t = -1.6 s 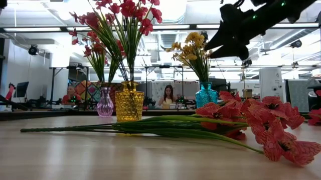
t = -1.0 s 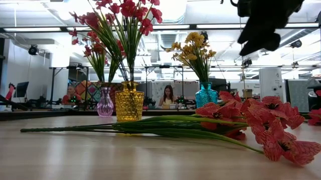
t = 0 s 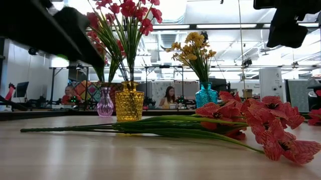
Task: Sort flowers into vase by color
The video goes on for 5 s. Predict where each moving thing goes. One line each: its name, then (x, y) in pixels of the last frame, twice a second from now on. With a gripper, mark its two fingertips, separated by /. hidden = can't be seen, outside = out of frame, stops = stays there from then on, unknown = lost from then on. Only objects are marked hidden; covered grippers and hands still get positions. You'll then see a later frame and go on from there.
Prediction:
red artificial flower bunch: (211, 127) (211, 127) (205, 126) (203, 105) (162, 45) hidden (42, 1) (53, 1) (60, 1) (67, 1) (72, 1)
robot's left gripper: (103, 65)/(81, 60) (122, 121)/(113, 135) (122, 127)/(117, 134) (117, 131)/(116, 132) (117, 39)/(117, 39) outside outside outside outside outside outside
robot's right gripper: (275, 26)/(271, 44) (272, 28)/(268, 46) (270, 32)/(267, 48) (271, 32)/(266, 48) (265, 34)/(259, 47) outside/(237, 12) outside outside outside outside outside

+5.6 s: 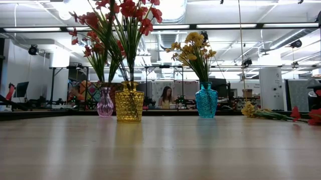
red artificial flower bunch: (112, 3) (108, 3) hidden hidden hidden hidden (71, 1) (71, 1) (80, 1) (88, 1) (94, 3)
robot's left gripper: outside outside outside outside outside outside outside outside outside (94, 1)/(94, 1) (98, 16)/(98, 16)

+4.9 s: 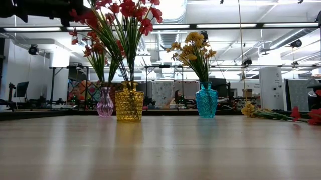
red artificial flower bunch: (93, 3) (96, 6) (99, 9) (100, 13) (101, 16) (103, 18) (105, 21) (105, 23) stops
robot's left gripper: (98, 13)/(98, 13) (99, 20)/(99, 20) (104, 29)/(104, 29) (107, 33)/(107, 33) (107, 35)/(107, 35) (110, 36)/(110, 36) (112, 39)/(112, 39) (112, 43)/(112, 43) (113, 44)/(113, 44) stops

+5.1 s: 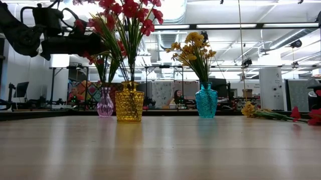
red artificial flower bunch: (104, 25) (104, 25) (104, 25) (105, 27) (105, 31) (105, 32) (105, 32) (105, 33) (104, 35) (100, 38) (96, 41)
robot's left gripper: (111, 46)/(111, 46) (111, 45)/(111, 45) (110, 45)/(110, 45) (112, 48)/(112, 48) (114, 54)/(114, 54) (114, 53)/(114, 53) (113, 55)/(114, 55) (113, 56)/(115, 55) (113, 60)/(115, 59) (108, 63)/(111, 62) (105, 61)/(108, 60)

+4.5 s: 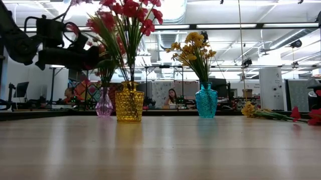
red artificial flower bunch: (100, 38) (96, 41) (93, 45) (92, 48) (92, 50) (92, 51) (92, 50) (91, 50) stops
robot's left gripper: (108, 63)/(111, 62) (105, 61)/(108, 60) (104, 66)/(108, 65) (104, 75)/(108, 73) (103, 79)/(107, 77) (100, 79)/(104, 78) (95, 82)/(99, 80) (91, 80)/(95, 77) (84, 72)/(90, 70) (81, 60)/(86, 56) (88, 48)/(90, 46)

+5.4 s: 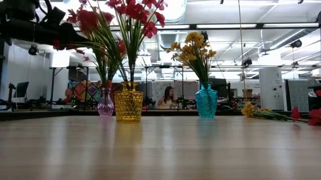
robot's left gripper: (90, 44)/(93, 43) (91, 47)/(94, 47) (86, 59)/(90, 59) (86, 61)/(90, 60) (79, 63)/(84, 63) (69, 59)/(76, 59) (55, 45)/(65, 45) outside outside outside outside
robot's right gripper: outside outside/(180, 4) (178, 31)/(182, 36) (180, 21)/(183, 26) (178, 28)/(182, 32) (178, 27)/(182, 32) (179, 28)/(183, 33) (182, 31)/(184, 35) (191, 45)/(194, 49) (243, 59)/(247, 61) (283, 65)/(288, 65)

